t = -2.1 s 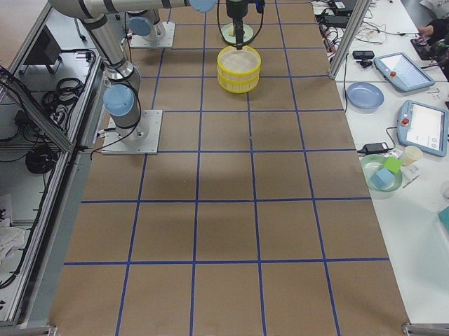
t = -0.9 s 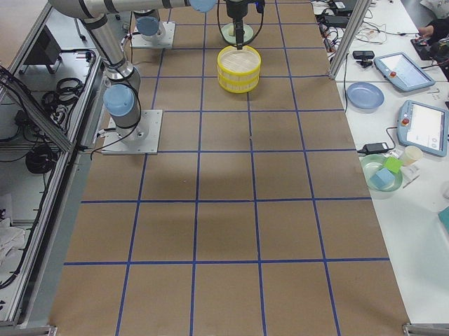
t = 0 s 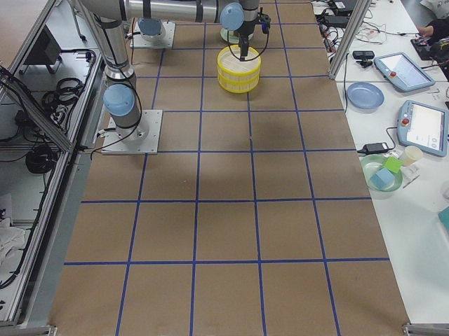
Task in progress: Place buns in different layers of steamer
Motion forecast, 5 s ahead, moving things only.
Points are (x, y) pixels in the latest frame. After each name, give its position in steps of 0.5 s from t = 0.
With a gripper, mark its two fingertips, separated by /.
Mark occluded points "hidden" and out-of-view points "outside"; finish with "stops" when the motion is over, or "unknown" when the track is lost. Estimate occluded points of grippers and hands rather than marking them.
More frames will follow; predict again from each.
yellow upper steamer layer: (239, 64) (238, 63) (238, 63) (237, 62) (233, 62) (229, 61) (225, 65) stops
robot's left gripper: (234, 17)/(230, 22) (236, 22)/(232, 27) (236, 22)/(232, 28) (236, 25)/(231, 30) (233, 28)/(228, 33) (233, 28)/(228, 32) (231, 31)/(231, 31) (236, 25)/(235, 26) outside outside (239, 25)/(238, 25)
robot's right gripper: (240, 48)/(241, 61) (239, 69)/(240, 80) (236, 76)/(236, 81) (237, 73)/(237, 74) (238, 63)/(238, 64) (230, 74)/(230, 75) (224, 81)/(225, 83) stops

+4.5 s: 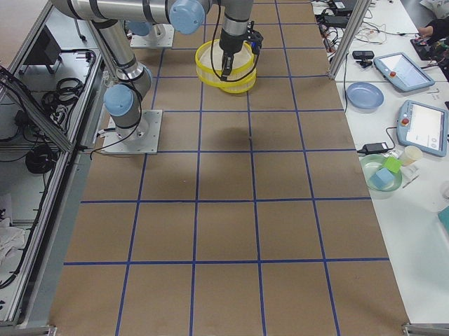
yellow upper steamer layer: (224, 63) (224, 63) (224, 63) (224, 63) (224, 63) (227, 62) (231, 61) (238, 60) stops
robot's left gripper: (238, 1)/(237, 1) (239, 27)/(238, 27) (234, 50)/(233, 51) (234, 58)/(233, 58) (238, 56)/(233, 61) (241, 49)/(235, 56) (248, 23)/(244, 31) (247, 14)/(243, 22) (247, 13)/(243, 21) (243, 12)/(238, 19) (241, 19)/(235, 25)
robot's right gripper: (224, 79)/(224, 80) (224, 79)/(223, 80) (223, 79)/(223, 80) (223, 79)/(223, 80) (223, 79)/(223, 80) (224, 78)/(224, 80) (232, 74)/(232, 75) (240, 72)/(240, 73) (238, 75)/(238, 76) stops

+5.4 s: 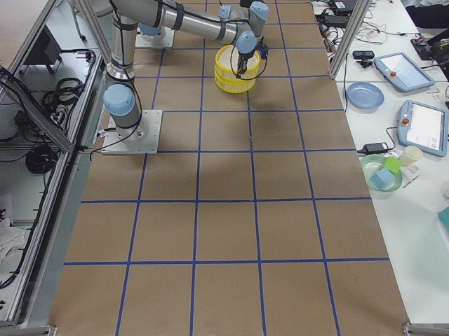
brown bun: hidden hidden hidden hidden hidden hidden hidden (232, 45) (233, 49) (234, 53) (235, 57)
robot's left gripper: (243, 24)/(238, 29) (242, 31)/(237, 36) (239, 34)/(237, 36) (240, 33)/(239, 34) (240, 24)/(239, 24) (238, 20)/(238, 21) (236, 29)/(235, 30) (233, 44)/(233, 45) (232, 49)/(232, 51) (234, 44)/(232, 52) (242, 31)/(240, 39)
robot's right gripper: (237, 77)/(237, 78) (235, 79)/(235, 80) (235, 79)/(235, 80) (238, 69)/(239, 77) (242, 40)/(243, 52) (243, 32)/(242, 46) (238, 33)/(238, 47) stops

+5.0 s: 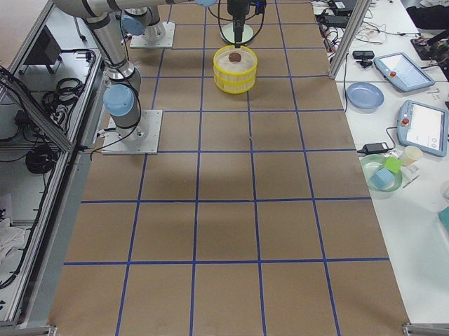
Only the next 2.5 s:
robot's left gripper: (242, 32)/(239, 41) (246, 9)/(244, 18) outside/(240, 1) outside stops

